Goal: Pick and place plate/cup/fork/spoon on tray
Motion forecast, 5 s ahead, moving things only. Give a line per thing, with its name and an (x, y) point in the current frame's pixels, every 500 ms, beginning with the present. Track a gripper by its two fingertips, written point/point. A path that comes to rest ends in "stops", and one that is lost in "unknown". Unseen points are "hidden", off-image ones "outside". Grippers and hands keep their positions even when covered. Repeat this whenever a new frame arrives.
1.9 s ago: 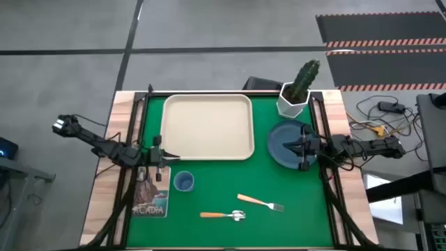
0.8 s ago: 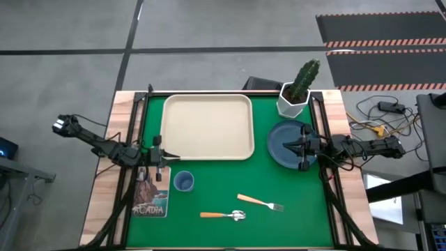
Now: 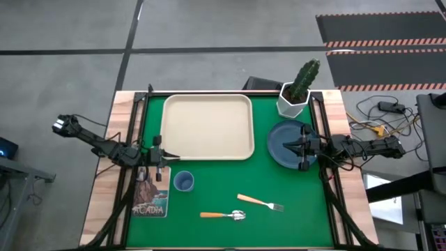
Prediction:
robot's left gripper: (179, 158)/(179, 159) (179, 158)/(179, 159) (179, 157)/(179, 158) (166, 142)/(166, 143) (160, 137)/(160, 138) (153, 132)/(153, 132) stops
robot's right gripper: (281, 146)/(281, 146) (281, 146)/(281, 146) (281, 147)/(281, 147) (282, 142)/(282, 142) (278, 141)/(278, 141) (258, 139)/(258, 139) (225, 146)/(225, 145) (200, 159)/(200, 159) (185, 165)/(185, 165) (180, 169)/(180, 167) (183, 170)/(184, 160)

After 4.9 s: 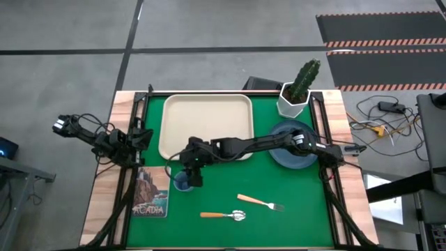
blue cup: (184, 181) (184, 181) (186, 181) (191, 144) (196, 106) (196, 105) (196, 105) (194, 105) (190, 104) (187, 103) (185, 102)
robot's right gripper: (182, 169)/(183, 160) (185, 175)/(187, 166) (186, 171)/(186, 170) (187, 127)/(187, 127) (200, 95)/(200, 95) (199, 94)/(200, 93) (206, 89)/(208, 88) (207, 105)/(207, 105) (198, 103)/(198, 103) stops

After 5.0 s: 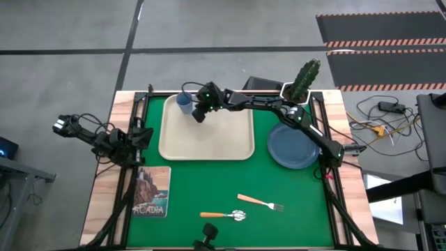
blue plate: (293, 144) (293, 144) (293, 144) (293, 144) (293, 144) (293, 144) (291, 143) (276, 139) (256, 134) (239, 128) (222, 122)
robot's right gripper: (196, 104)/(196, 104) (202, 127)/(202, 127) (222, 157)/(222, 157) (269, 153)/(269, 153) (271, 155)/(274, 153) (267, 159)/(271, 155) (269, 156)/(269, 156) (263, 158)/(263, 158) (243, 154)/(243, 154) (224, 144)/(224, 143) (216, 141)/(216, 141)

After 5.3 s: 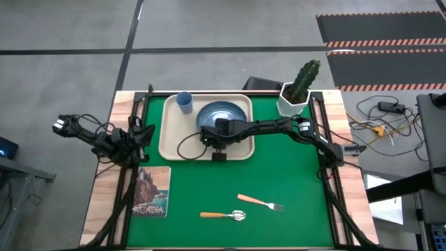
robot's left gripper: (154, 126)/(154, 127) (154, 126)/(154, 127) (153, 126)/(154, 127) (154, 127)/(154, 128) (161, 135)/(161, 136) (183, 147)/(182, 147) (218, 173)/(218, 173) (214, 207)/(214, 208) (222, 216)/(222, 217) (220, 211)/(220, 221) (222, 213)/(222, 223)
robot's right gripper: (216, 142)/(216, 141) (217, 143)/(218, 141) (220, 150)/(221, 144) (229, 172)/(229, 165) (245, 172)/(245, 167) (256, 169)/(256, 166) (261, 169)/(260, 166) stops

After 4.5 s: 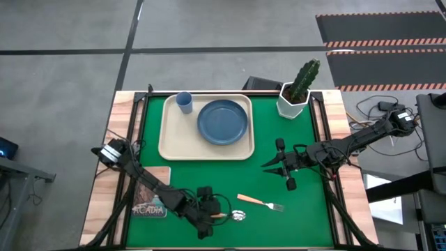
spoon with wooden handle: (223, 215) (223, 215) (222, 214) (226, 213) (232, 208) (238, 204) (242, 205) (245, 205) (246, 205) (251, 196) (256, 177)
robot's left gripper: (220, 211)/(220, 221) (222, 213)/(222, 223) (219, 216)/(219, 217) (224, 208)/(223, 210) (225, 198)/(224, 201) (233, 203)/(232, 206) (236, 207)/(234, 210) (239, 200)/(238, 203) (239, 199)/(238, 202) (240, 188)/(238, 197) (239, 175)/(239, 184)
robot's right gripper: (262, 170)/(261, 167) (262, 170)/(261, 167) (262, 170)/(261, 167) (261, 172)/(260, 170) (255, 188)/(251, 180) (249, 211)/(243, 201) (247, 216)/(241, 207) (246, 216)/(242, 211) (244, 212)/(244, 212) (242, 196)/(242, 196) (250, 172)/(250, 172)

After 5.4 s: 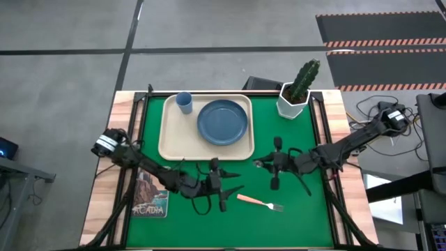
spoon with wooden handle: (259, 166) (250, 163) (242, 161) (239, 163) (236, 165) (236, 165) (237, 164) (237, 163) (227, 155) (210, 142) (194, 129)
robot's left gripper: (239, 174)/(241, 184) (233, 166)/(237, 174) (225, 166)/(230, 174) (231, 163)/(236, 170) (232, 161)/(234, 164) (234, 162)/(234, 162) (237, 161)/(239, 165) (237, 155)/(241, 160) (238, 157)/(239, 158) (229, 155)/(230, 155) (194, 130)/(194, 130)
robot's right gripper: (252, 161)/(252, 161) (245, 157)/(245, 157) (237, 155)/(237, 155) (235, 157)/(235, 157) (235, 157)/(235, 157) (235, 157)/(235, 157) (235, 157)/(235, 157) (236, 154)/(236, 154) (236, 154)/(236, 154) (237, 155)/(239, 150) (250, 150)/(253, 143)

